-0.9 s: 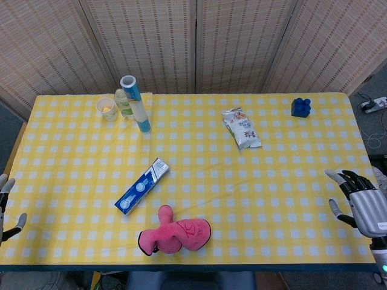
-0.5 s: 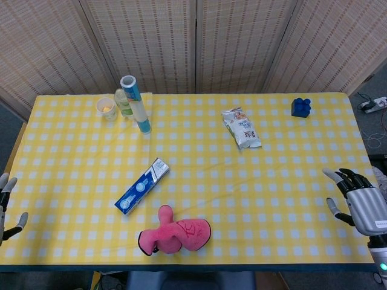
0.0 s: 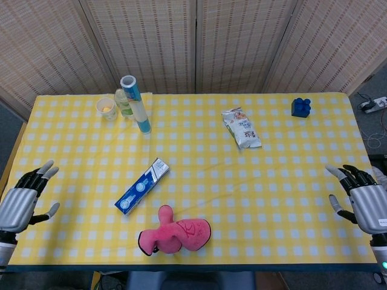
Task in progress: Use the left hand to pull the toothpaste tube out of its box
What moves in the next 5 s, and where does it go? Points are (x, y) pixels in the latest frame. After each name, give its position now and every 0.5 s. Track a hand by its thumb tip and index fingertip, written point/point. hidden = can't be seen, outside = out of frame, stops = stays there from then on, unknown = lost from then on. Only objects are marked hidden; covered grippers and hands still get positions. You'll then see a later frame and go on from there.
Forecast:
blue toothpaste box: (142, 186) (142, 186) (142, 186) (142, 186) (140, 185) (130, 175) (130, 175) (130, 175) (130, 175) (125, 174) (115, 169)
left robot hand: (58, 204)/(57, 168) (111, 214)/(129, 183) (129, 218)/(151, 192) (134, 220)/(158, 196) (132, 223)/(151, 197) (120, 211)/(132, 184) (108, 196)/(124, 165) (102, 192)/(117, 162) (106, 191)/(117, 165) (103, 188)/(112, 164) (93, 181)/(102, 157)
right robot hand: (331, 196)/(327, 166) (331, 195)/(326, 165) (332, 195)/(327, 166) (334, 196)/(330, 166) (334, 196)/(330, 166) (331, 196)/(327, 166) (332, 196)/(328, 167) (334, 197)/(331, 168) (337, 198)/(334, 169) stops

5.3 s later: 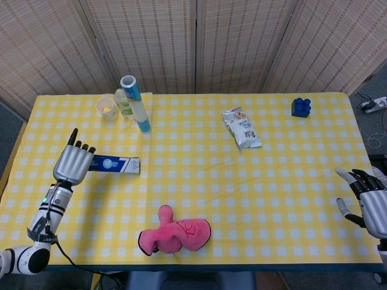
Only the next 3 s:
blue toothpaste box: (106, 164) (82, 157) (59, 154) (68, 158) (119, 173) (154, 186) (154, 187)
left robot hand: (84, 175)/(94, 150) (60, 170)/(72, 143) (44, 167)/(52, 140) (67, 170)/(71, 144) (112, 183)/(119, 158) (136, 194)/(146, 167) (131, 192)/(143, 161)
right robot hand: (339, 199)/(336, 169) (338, 199)/(334, 169) (334, 198)/(329, 168) (333, 198)/(328, 169) (335, 199)/(331, 169) stops

